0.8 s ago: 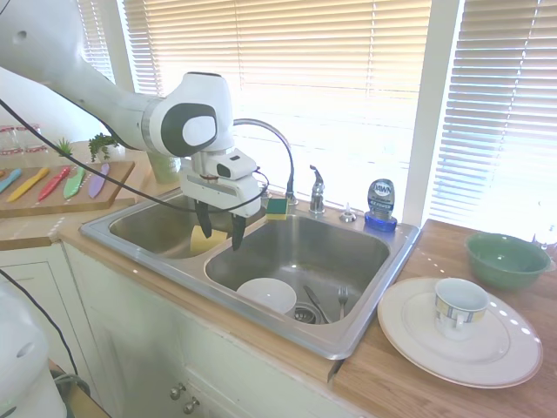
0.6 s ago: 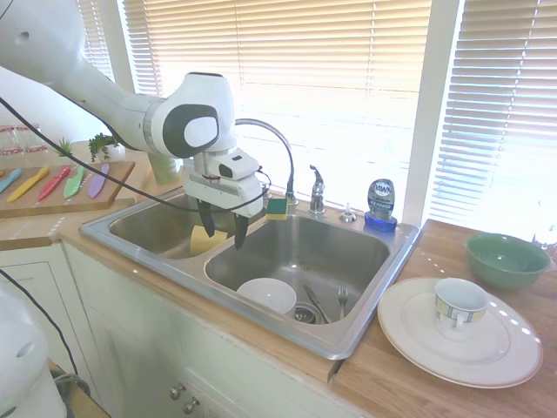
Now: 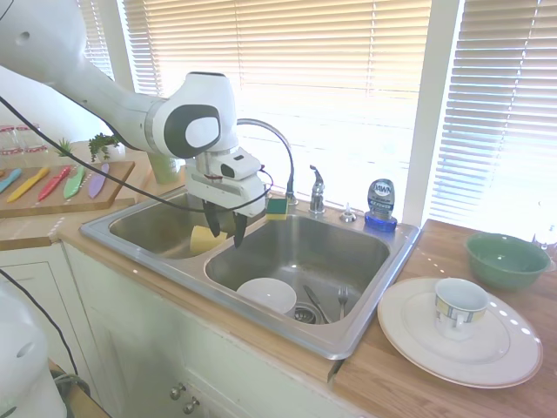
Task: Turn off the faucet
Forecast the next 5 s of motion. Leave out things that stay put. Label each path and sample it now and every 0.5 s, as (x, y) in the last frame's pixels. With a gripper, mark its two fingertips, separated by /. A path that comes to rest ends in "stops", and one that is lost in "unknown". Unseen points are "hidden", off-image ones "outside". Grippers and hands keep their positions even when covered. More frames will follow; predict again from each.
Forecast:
white robot gripper with black fingers: (217, 236)/(238, 246) (234, 228)/(243, 232) (266, 196)/(272, 199) (298, 164)/(301, 166) (304, 162)/(307, 163) (300, 172)/(303, 173) (296, 182)/(299, 183) (299, 180)/(302, 181) (305, 174)/(307, 175) (310, 170)/(312, 171) (306, 178)/(309, 179)

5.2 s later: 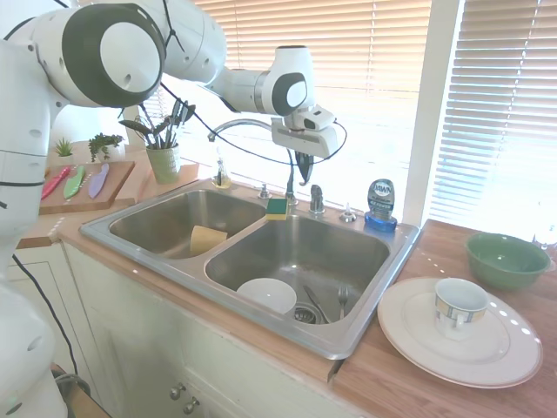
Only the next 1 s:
white robot gripper with black fingers: (305, 182)/(307, 183) (285, 199)/(288, 200) (241, 227)/(244, 227)

